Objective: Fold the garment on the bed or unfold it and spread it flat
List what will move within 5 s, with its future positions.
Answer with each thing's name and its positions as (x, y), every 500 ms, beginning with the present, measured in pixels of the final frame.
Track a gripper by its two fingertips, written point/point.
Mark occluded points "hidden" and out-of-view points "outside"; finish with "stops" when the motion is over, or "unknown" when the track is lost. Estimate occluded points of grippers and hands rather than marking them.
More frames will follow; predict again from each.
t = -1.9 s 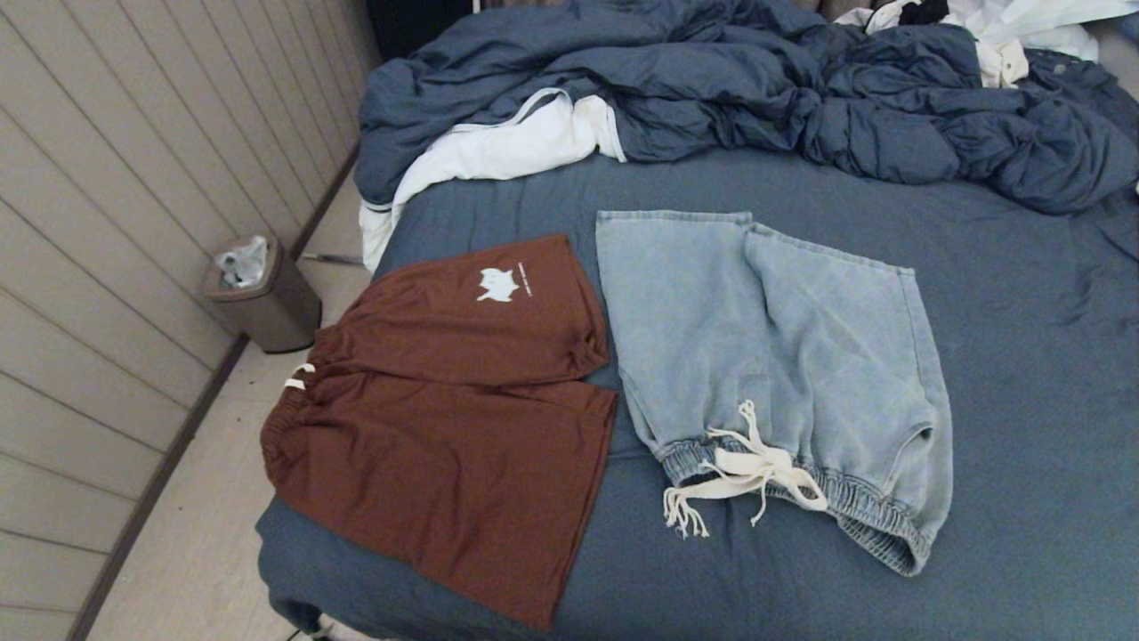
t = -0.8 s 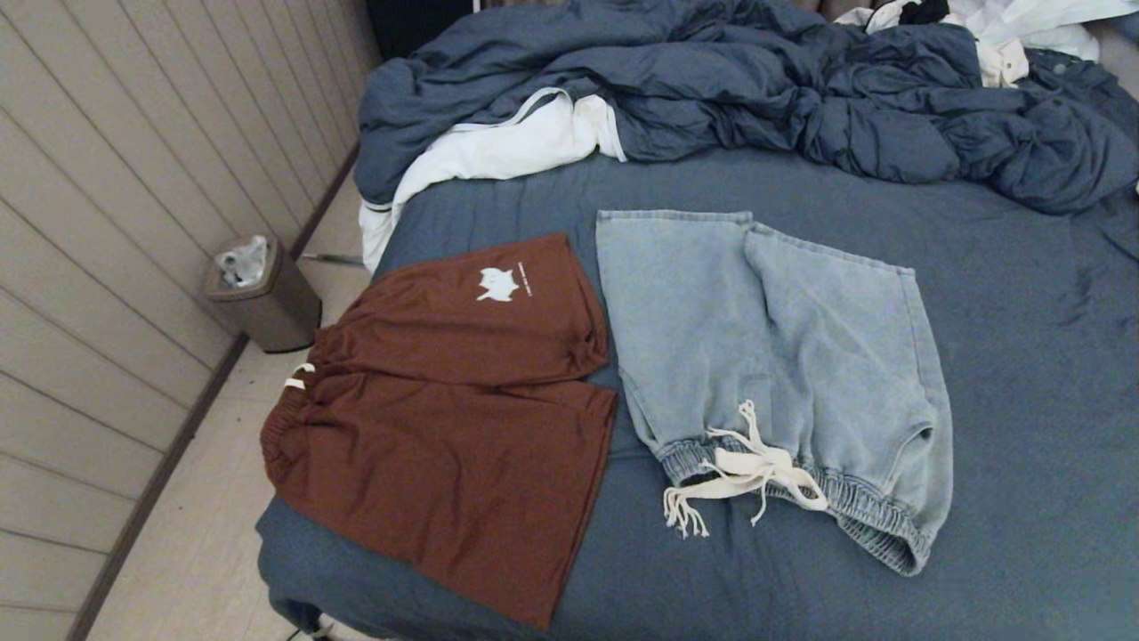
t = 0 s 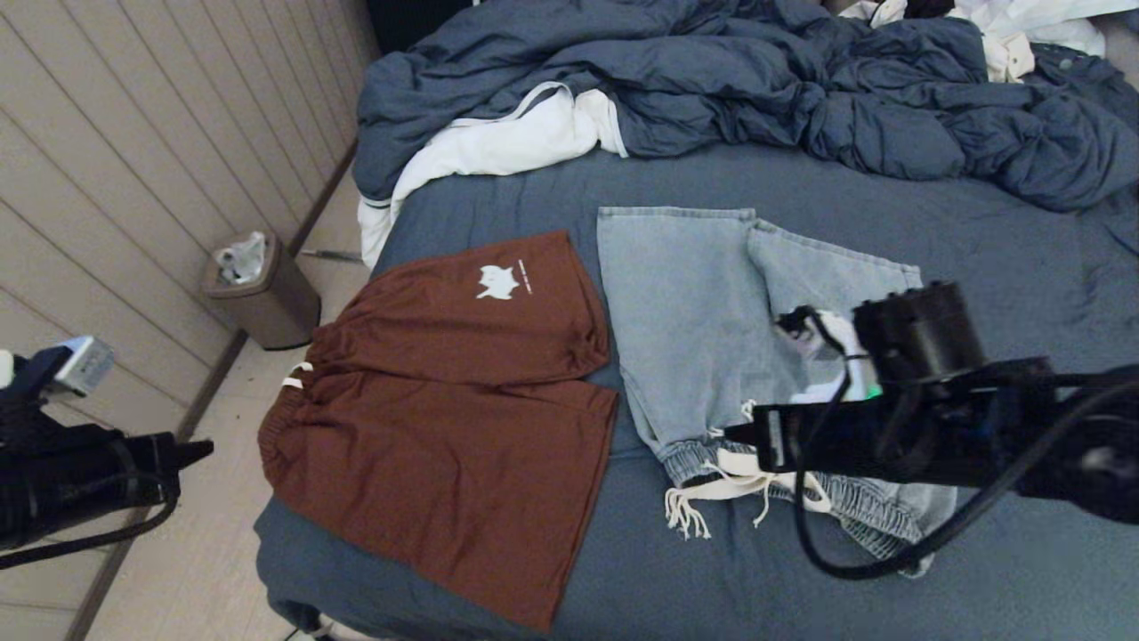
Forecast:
robot's left gripper: (212, 445)/(214, 445) (245, 470)/(246, 470) (235, 465)/(265, 464) (216, 481)/(269, 475) (243, 481)/(297, 465) (257, 455)/(311, 431) (268, 452)/(321, 427) (275, 453)/(328, 429) (299, 442)/(308, 438) (300, 428)/(301, 428) (313, 420)/(314, 419)
robot's right gripper: (737, 430)/(739, 430) (627, 512)/(629, 511) (608, 527)/(610, 526) (607, 529)/(609, 528) (610, 526)/(612, 525) (606, 519)/(608, 518) (607, 518)/(609, 517) (609, 519)/(611, 518) (609, 520)/(611, 519) (607, 558)/(609, 556) (585, 621)/(601, 608)

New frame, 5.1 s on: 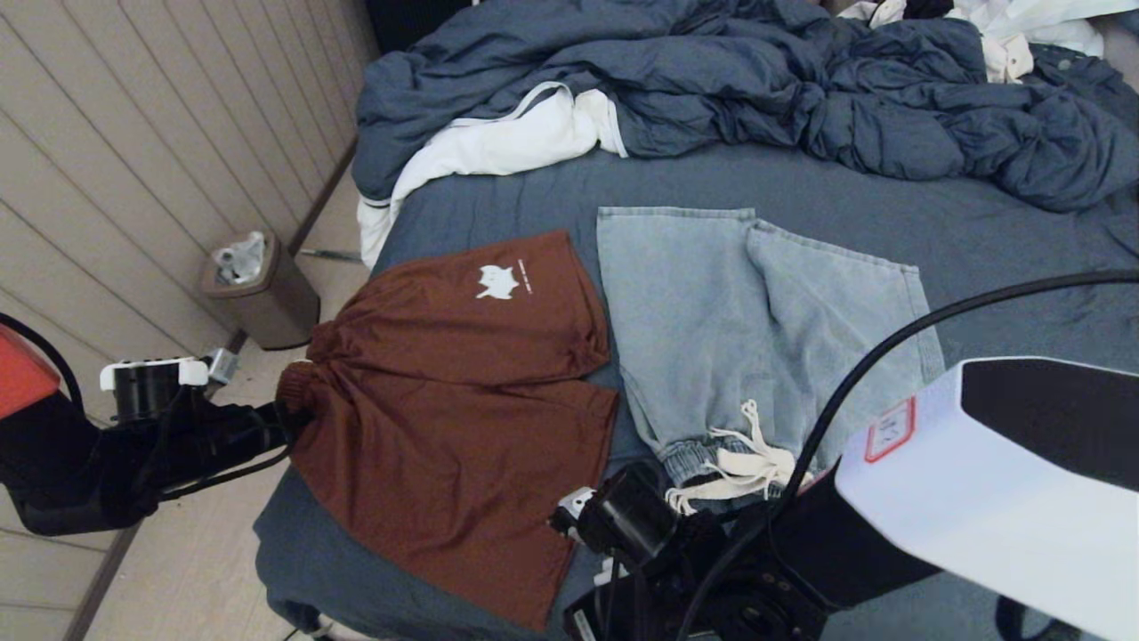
brown shorts: (466, 410) (466, 410) (466, 410) (466, 410) (466, 411) (471, 423) (467, 444) stops
robot's left gripper: (311, 418)/(313, 417) (312, 417)/(313, 416) (311, 417)/(313, 416) (312, 417)/(313, 416) (308, 425)/(309, 425) (292, 458)/(294, 457) (269, 509)/(271, 508) (271, 518)/(273, 518) (283, 535)/(285, 535) (289, 514)/(291, 514) (287, 508)/(289, 507)
robot's right gripper: (577, 625)/(600, 606) (526, 628)/(577, 583) (508, 635)/(569, 580) (535, 630)/(569, 595) (558, 614)/(560, 612) outside outside outside outside outside/(634, 603) outside/(625, 591)

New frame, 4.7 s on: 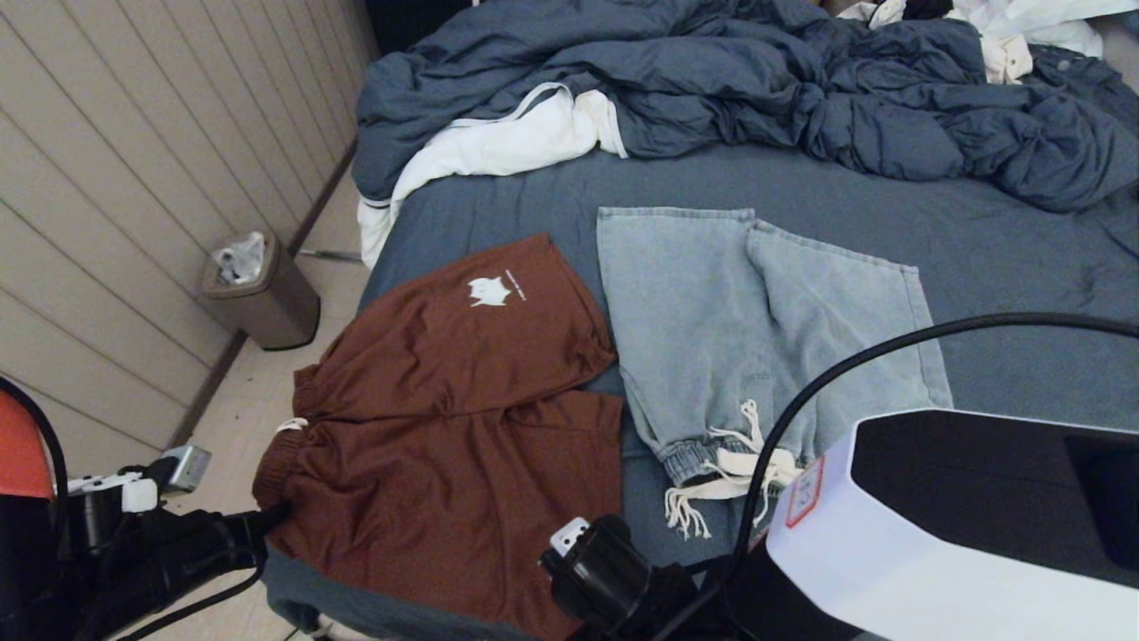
brown shorts: (468, 449) (465, 445) (462, 442) (461, 445) (461, 450) (460, 453) (454, 445) (450, 434) (449, 460) (444, 494) (416, 449)
robot's left gripper: (289, 513)/(291, 512) (286, 505)/(288, 504) (282, 506)/(284, 506) (257, 524)/(259, 523) (251, 529)/(253, 529) (234, 519)/(236, 519) (203, 463)/(205, 463) (193, 450)/(196, 449) (198, 504)/(200, 504) (180, 549)/(182, 549) (164, 491)/(166, 490)
robot's right gripper: outside/(632, 597) (575, 629)/(612, 595) (595, 607)/(597, 605) (603, 593)/(605, 592) (626, 614)/(629, 612) (619, 620)/(621, 617) (613, 610)/(616, 607) (608, 590)/(611, 587) (641, 588)/(644, 585) (692, 616)/(695, 613) (640, 457)/(643, 455)

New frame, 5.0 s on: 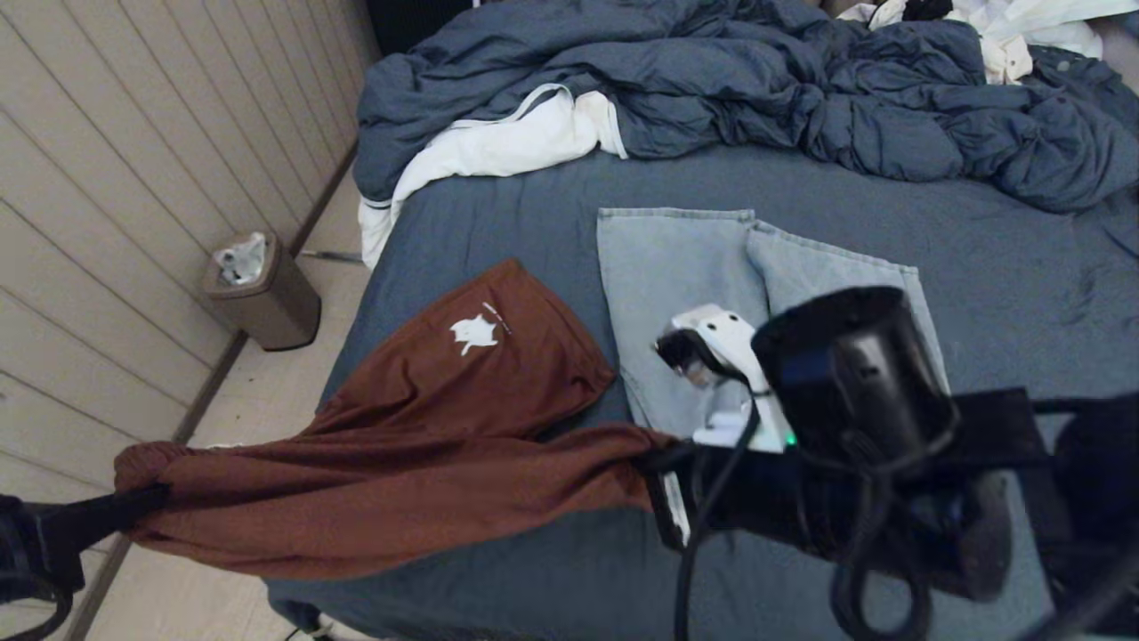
brown shorts: (416, 449) (431, 389) (432, 378) (432, 371) (425, 360) (427, 390) (428, 429) (428, 469) (429, 509) (413, 489) (395, 455)
robot's left gripper: (164, 491)/(166, 490) (180, 383)/(182, 382) (202, 339)/(204, 338) (228, 343)/(230, 342) (212, 332)/(214, 332) (197, 411)/(199, 411) (154, 475)/(156, 475) (107, 551)/(110, 552) (64, 622)/(67, 622) (62, 592)/(65, 593) (114, 467)/(117, 467)
robot's right gripper: (640, 457)/(643, 455) (567, 311)/(570, 310) (566, 300)/(568, 300) (573, 293)/(576, 293) (574, 269)/(576, 268) (609, 341)/(611, 340) (680, 404)/(683, 402) (762, 470)/(765, 468) (818, 498)/(821, 496) (766, 447)/(769, 445) (622, 310)/(626, 309)

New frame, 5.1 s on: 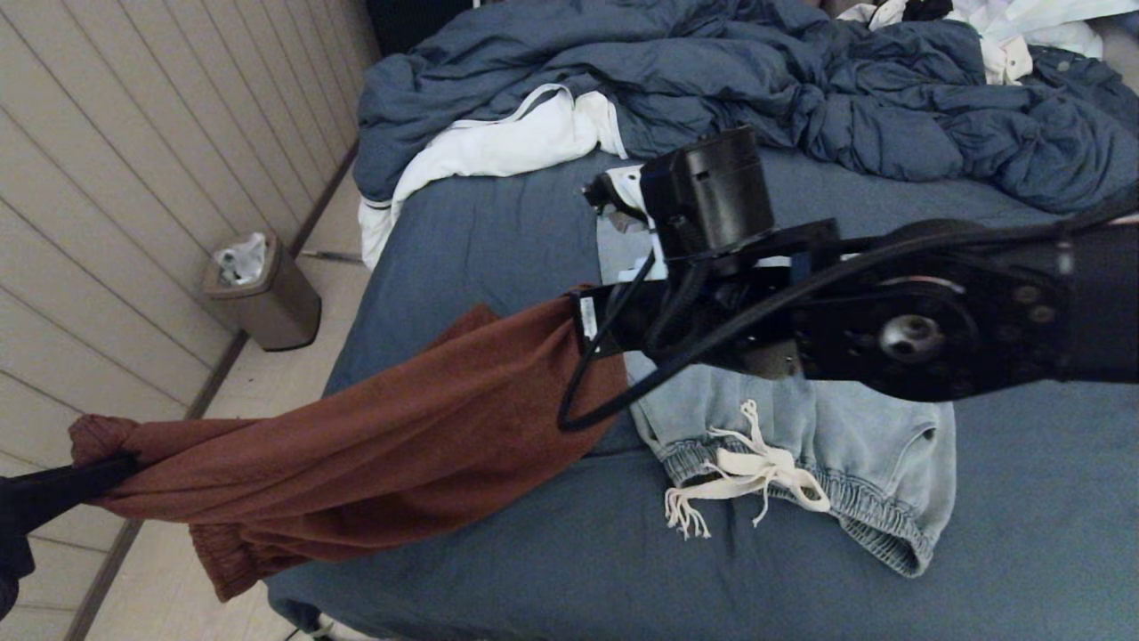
brown shorts: (390, 445) (396, 440) (402, 443) (407, 444) (410, 444) stops
robot's left gripper: (127, 459)/(130, 459) (171, 428)/(173, 427) (194, 414)/(201, 413) (170, 391)/(216, 375) (152, 416)/(216, 393) (172, 426)/(207, 415) (201, 418)/(203, 417) (204, 418)/(205, 417) (205, 417)/(206, 417) (201, 406)/(203, 405) (197, 400)/(198, 399)
robot's right gripper: (597, 303)/(600, 302) (564, 306)/(567, 305) (554, 320)/(557, 319) (545, 309)/(589, 299) (552, 333)/(611, 319) (560, 362)/(586, 354) (572, 379)/(574, 379) (558, 393)/(560, 392) (539, 362)/(541, 361) (551, 314)/(553, 313) (602, 260)/(604, 260)

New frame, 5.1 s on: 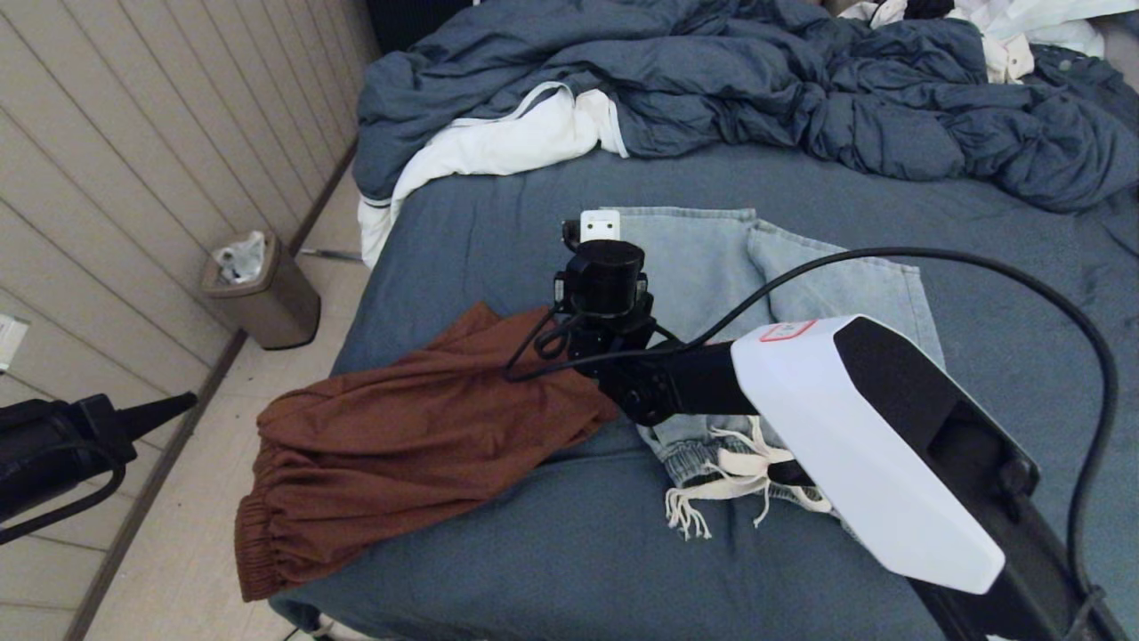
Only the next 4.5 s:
brown shorts: (416, 443) (416, 442) (416, 442) (416, 442) (416, 442) (416, 442) (420, 441) (443, 434) (471, 425) (480, 423)
robot's left gripper: (196, 399)/(197, 399) (192, 414)/(193, 414) (196, 425)/(198, 424) stops
robot's right gripper: (607, 260)/(609, 260) (607, 309)/(609, 308) (594, 333)/(603, 333) (557, 376)/(603, 371) (548, 400)/(606, 391) (549, 416)/(587, 408) (563, 410)/(568, 409) (612, 377)/(617, 376) (671, 350)/(677, 350) (624, 312)/(630, 311)

